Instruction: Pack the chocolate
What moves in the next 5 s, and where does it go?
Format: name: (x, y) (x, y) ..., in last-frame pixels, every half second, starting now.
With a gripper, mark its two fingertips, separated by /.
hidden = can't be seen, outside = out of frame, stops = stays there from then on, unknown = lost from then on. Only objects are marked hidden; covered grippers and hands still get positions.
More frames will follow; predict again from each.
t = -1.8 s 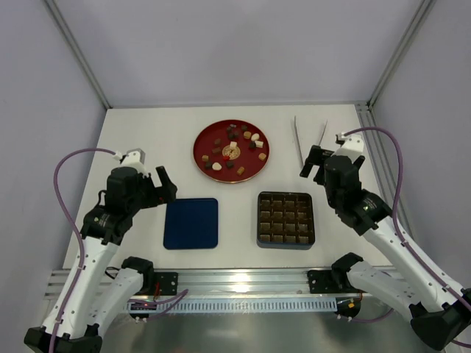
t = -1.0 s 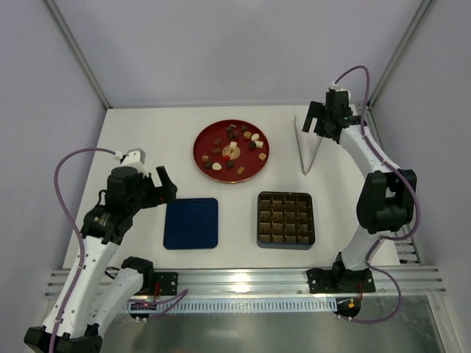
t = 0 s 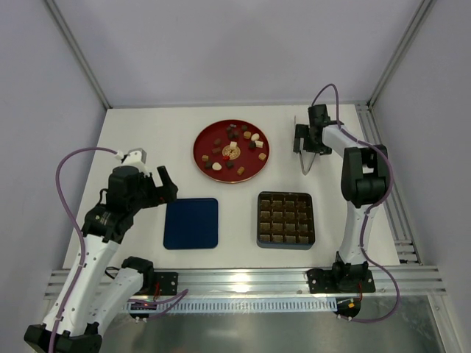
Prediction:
metal tongs: (308, 146) (308, 146) (309, 143) (310, 141) (312, 136) (314, 130) (298, 134) (266, 150) (261, 151) (258, 151) (258, 153)
robot's right gripper: (298, 153)/(319, 154) (296, 152)/(316, 153) (297, 154)/(316, 156) (302, 155)/(311, 156) (309, 140)/(318, 141) (309, 140)/(319, 141) (295, 140)/(305, 140) (264, 154)/(274, 152) (260, 163)/(269, 161) stops

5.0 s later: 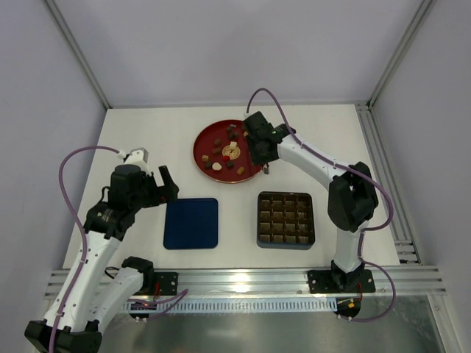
metal tongs: (258, 153) (258, 153) (257, 156) (257, 155) (258, 156) (258, 156) (259, 155) (259, 154) (258, 152) (252, 151) (245, 150)
robot's right gripper: (257, 163)/(266, 160) (257, 163)/(264, 161) (256, 166)/(264, 164) (255, 166)/(264, 164) (257, 165)/(264, 163) (257, 165)/(263, 163) (257, 163)/(264, 162) (257, 164)/(264, 162) (257, 161)/(264, 160) (257, 161)/(263, 159) (244, 157)/(252, 155)

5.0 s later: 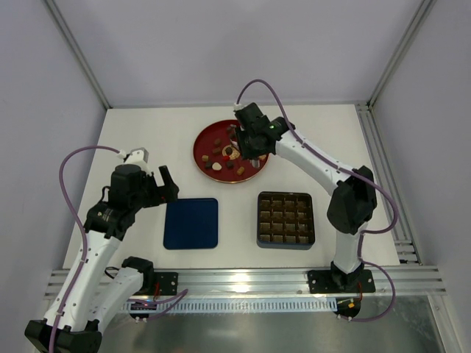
robot's right gripper: (243, 157)/(251, 155) (240, 162)/(248, 160) (238, 162)/(246, 160) (238, 165)/(245, 163) (240, 164)/(247, 161) (242, 161)/(249, 159) stops

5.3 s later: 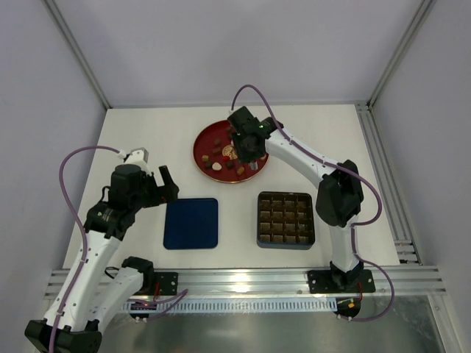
metal tongs: (244, 153) (245, 154) (245, 153) (247, 152) (254, 154) (272, 173) (282, 195) (285, 210) (286, 214) (286, 215) (279, 204)
dark chocolate piece: hidden hidden hidden hidden hidden (257, 158) (264, 177) (267, 191) (267, 197) (265, 201) (265, 201)
robot's right gripper: (243, 161)/(252, 159) (244, 163)/(252, 160) (245, 163)/(252, 161) (246, 160)/(252, 158) (253, 161)/(260, 159) (274, 176)/(281, 174) (283, 202)/(291, 200) (286, 217)/(293, 215) stops

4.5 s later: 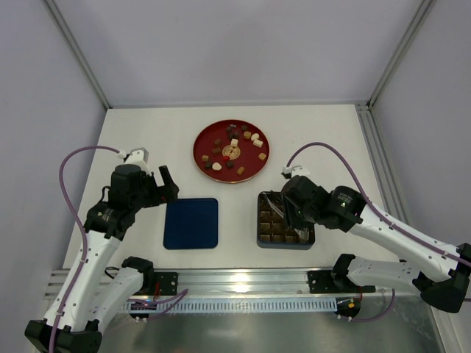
metal tongs: (286, 215) (279, 203) (266, 182) (250, 168) (244, 168) (243, 169) (242, 166) (243, 162) (252, 162) (274, 178) (297, 202)
dark square chocolate: (230, 165) (230, 165) (230, 165) (230, 165) (230, 165) (230, 165) (231, 162) (233, 158) (239, 153) (257, 164) (278, 185)
robot's right gripper: (285, 221)/(294, 219) (284, 219)/(293, 216) (266, 190)/(275, 188) (245, 170)/(253, 167) (243, 173)/(252, 169) (241, 176)/(250, 172) (242, 175)/(249, 172) (243, 170)/(249, 167) (249, 168)/(255, 165) (274, 182)/(281, 180) (299, 210)/(306, 208)

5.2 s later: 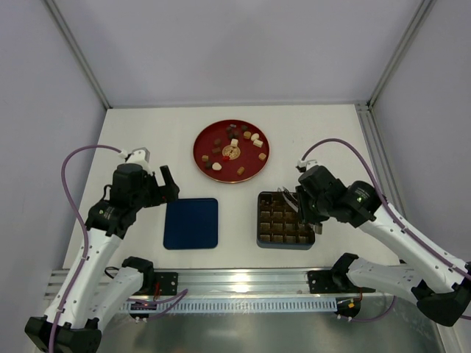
metal tongs: (300, 210) (300, 213) (299, 215) (299, 215) (298, 213) (284, 198) (243, 172) (232, 170) stops
dark square chocolate: (282, 192) (282, 196) (281, 199) stops
robot's right gripper: (300, 216)/(307, 215) (298, 221)/(305, 219) (296, 219)/(304, 218) (296, 220)/(304, 218) (296, 220)/(304, 218) (282, 204)/(291, 201) (239, 176)/(247, 173) (230, 174)/(238, 170) (230, 176)/(238, 172) stops

